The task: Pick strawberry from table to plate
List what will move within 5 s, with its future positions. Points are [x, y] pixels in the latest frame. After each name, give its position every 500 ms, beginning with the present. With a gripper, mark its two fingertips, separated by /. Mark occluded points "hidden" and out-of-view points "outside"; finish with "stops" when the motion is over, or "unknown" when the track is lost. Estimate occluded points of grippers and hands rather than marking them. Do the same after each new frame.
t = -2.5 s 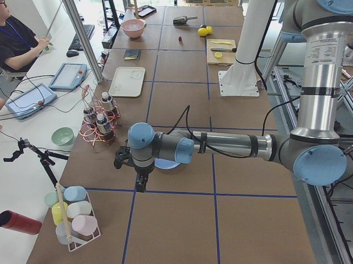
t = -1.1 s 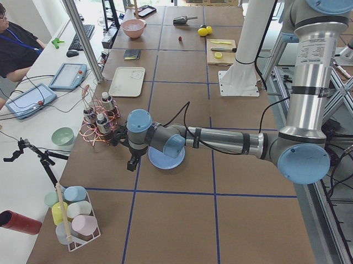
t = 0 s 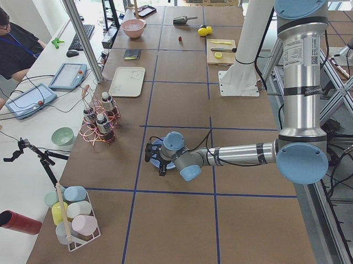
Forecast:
blue plate: [167, 156] [167, 156] [164, 144] [162, 130] [160, 116] [165, 101] [170, 86] [173, 79] stops
robot's left gripper: [161, 172]/[162, 158] [162, 172]/[163, 161] [163, 169]/[163, 166] [166, 158]/[167, 157] [158, 131]/[158, 130] [164, 96]/[163, 96] [174, 88]/[174, 87] [178, 89]/[177, 89] [178, 89]/[177, 87] [180, 88]/[177, 79] [173, 84]/[170, 73]
robot's right gripper: [170, 4]/[170, 1] [169, 3]/[169, 0] [169, 3]/[169, 0] [169, 3]/[169, 0] [169, 5]/[170, 1] [169, 6]/[170, 2] [169, 7]/[170, 4] [168, 9]/[170, 6] [172, 15]/[173, 11] [175, 22]/[176, 18] [179, 30]/[180, 26]

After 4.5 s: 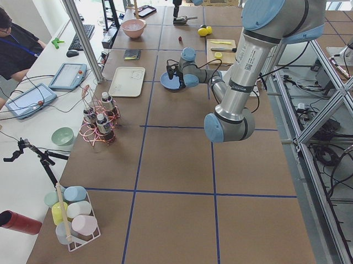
red strawberry: [180, 38] hidden hidden hidden hidden [180, 38] [180, 38] [178, 37] [175, 34] [174, 45] [174, 62]
robot's left gripper: [180, 88]/[177, 79] [173, 84]/[170, 73] [164, 86]/[163, 74] [163, 91]/[162, 79] [161, 93]/[160, 81] [161, 93]/[160, 81] [161, 93]/[160, 81] [159, 95]/[159, 83] [148, 108]/[152, 97] [133, 136]/[142, 125] [124, 159]/[136, 146]
robot's right gripper: [175, 22]/[176, 18] [179, 30]/[180, 26] [180, 37]/[181, 32] [179, 41]/[179, 35] [179, 41]/[179, 37] [180, 42]/[180, 37] [180, 42]/[180, 39] [179, 39]/[179, 37] [175, 36]/[175, 34] [171, 44]/[171, 43] [174, 65]/[174, 63]

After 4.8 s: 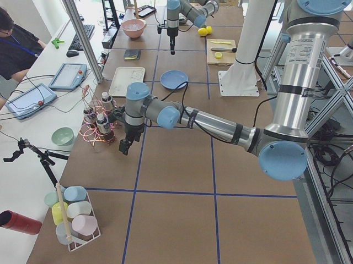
red strawberry: [173, 53] [175, 73] [174, 77] [173, 79] stops
robot's left gripper: [126, 153]/[137, 141] [126, 163]/[137, 150] [127, 165]/[138, 152] [127, 167]/[139, 154] [127, 167]/[139, 154] [127, 167]/[138, 154] [127, 172]/[139, 158] [136, 189]/[147, 171] [141, 196]/[151, 178] [143, 198]/[152, 180] [143, 199]/[152, 180]
robot's right gripper: [172, 55]/[172, 52] [175, 75]/[175, 72] [173, 82]/[173, 79] [172, 82]/[172, 79] [173, 82]/[172, 79] [170, 74]/[170, 66] [166, 41]/[165, 34] [166, 14]/[164, 9] [169, 8]/[167, 5] [169, 7]/[168, 4] [172, 7]/[171, 4]

